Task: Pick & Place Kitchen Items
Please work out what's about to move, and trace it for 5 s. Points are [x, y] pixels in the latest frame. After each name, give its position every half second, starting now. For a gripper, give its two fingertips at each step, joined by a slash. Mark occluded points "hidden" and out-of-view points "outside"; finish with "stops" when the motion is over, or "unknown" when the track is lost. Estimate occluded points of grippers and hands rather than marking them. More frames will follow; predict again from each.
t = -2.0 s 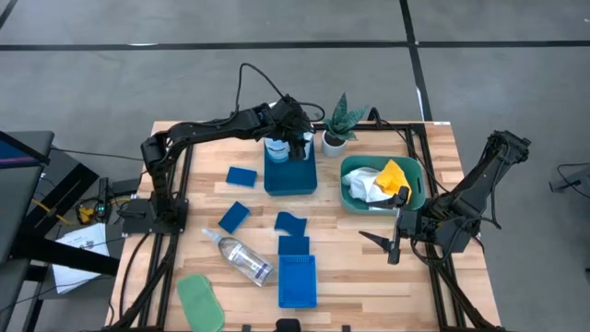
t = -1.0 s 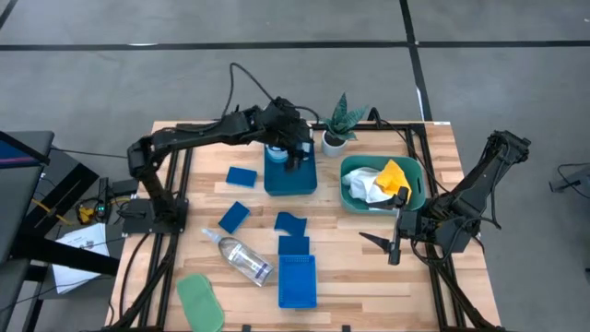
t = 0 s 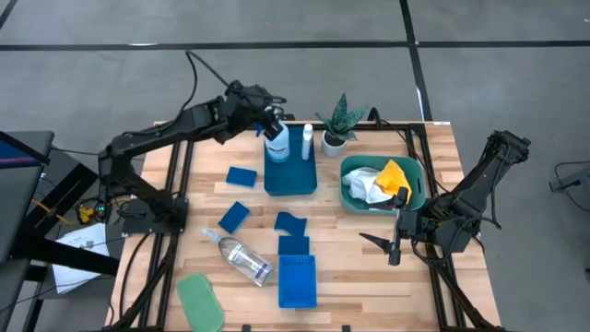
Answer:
light blue trigger spray bottle: [277, 136] [277, 136] [277, 136] [283, 140] [289, 140] [290, 139] stops
robot's left gripper: [266, 96]/[275, 106] [269, 97]/[279, 107] [276, 104]/[277, 106] [283, 106]/[285, 108] [289, 103]/[290, 105] [293, 100]/[295, 102] [291, 97]/[293, 99] [291, 96]/[293, 98] [292, 94]/[297, 99] [289, 87]/[297, 94] [279, 108]/[284, 118]

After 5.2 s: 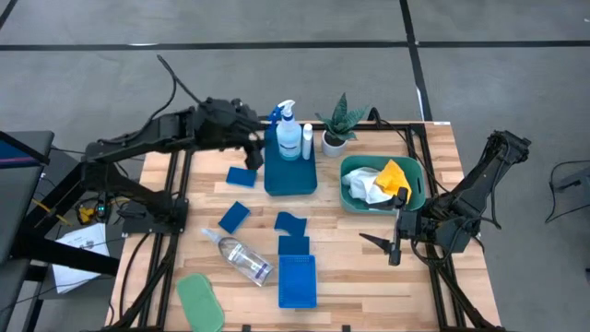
blue rectangular sponge: [234, 217] [234, 217] [234, 217] [234, 217] [234, 217] [235, 217] [237, 216] [239, 215] [245, 213] stops
robot's left gripper: [273, 128]/[277, 139] [264, 181]/[265, 193] [249, 207]/[250, 218] [239, 198]/[240, 207] [243, 198]/[241, 207] [242, 200]/[239, 209] [241, 207]/[240, 207] [243, 203]/[243, 203] [248, 199]/[248, 200] [254, 202]/[251, 211] [257, 203]/[255, 209]

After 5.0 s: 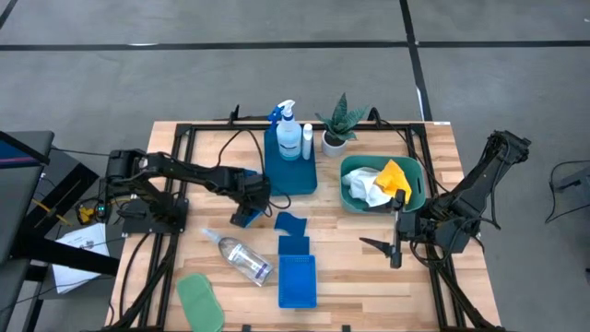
blue rectangular sponge: [247, 212] [248, 212] [249, 212] [249, 211] [250, 212] [257, 209] [269, 219] [284, 244] [292, 263] [295, 273] [296, 276]
robot's left gripper: [257, 203]/[255, 209] [259, 201]/[256, 209] [258, 204]/[255, 212] [255, 207]/[254, 208] [256, 202]/[256, 202] [258, 196]/[258, 196] [269, 202]/[269, 202] [285, 233]/[285, 233] [294, 256]/[294, 256] [306, 271]/[306, 271] [303, 268]/[303, 268]
robot's right gripper: [359, 237]/[363, 210] [360, 237]/[363, 210] [360, 238]/[362, 211] [360, 238]/[362, 211] [360, 238]/[362, 211] [359, 238]/[362, 211] [360, 235]/[363, 208] [363, 227]/[367, 201] [365, 221]/[369, 195] stops

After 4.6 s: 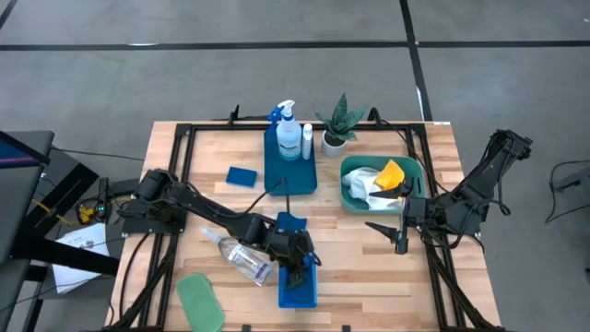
robot's left gripper: [306, 271]/[306, 271] [302, 268]/[302, 268] [299, 267]/[299, 267] [298, 268]/[298, 268] [298, 269]/[298, 269] [298, 269]/[298, 270] [298, 266]/[299, 272] [301, 267]/[301, 275] [298, 259]/[298, 268] [282, 250]/[282, 258] [253, 255]/[254, 263]

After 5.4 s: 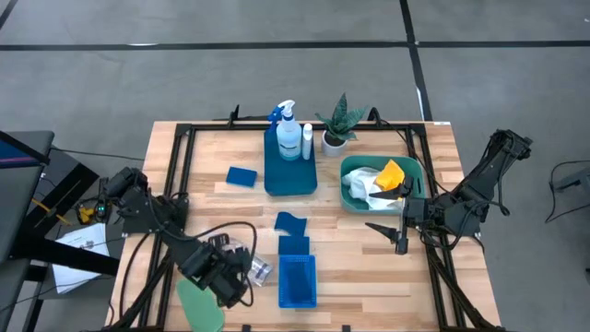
robot's left gripper: [234, 265]/[235, 274] [220, 276]/[221, 279] [225, 246]/[226, 247] [223, 226]/[223, 228] [221, 227]/[221, 228] [226, 231]/[226, 231] [239, 221]/[239, 221] [247, 220]/[247, 220] [254, 230]/[254, 230] [253, 228]/[254, 234] [255, 223]/[257, 232]

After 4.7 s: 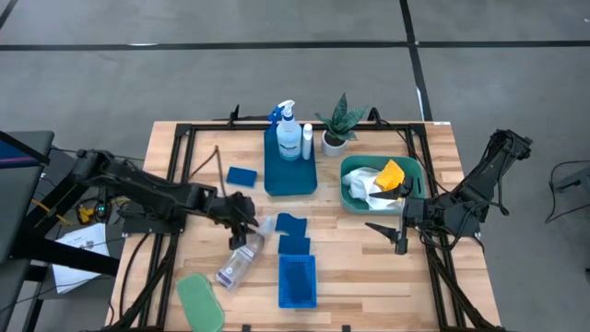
clear plastic bottle: [243, 255] [243, 255] [243, 255] [241, 256] [237, 259] [229, 254] [232, 245] [249, 234] [263, 225] [269, 221] [269, 222]
robot's left gripper: [255, 224]/[255, 232] [254, 226]/[258, 236] [260, 227]/[265, 237] [264, 228]/[268, 239] [264, 229]/[267, 238] [262, 235]/[264, 242] [269, 227]/[270, 233] [275, 213]/[275, 220] [282, 209]/[282, 216] [278, 210]/[278, 218] [270, 200]/[270, 217]

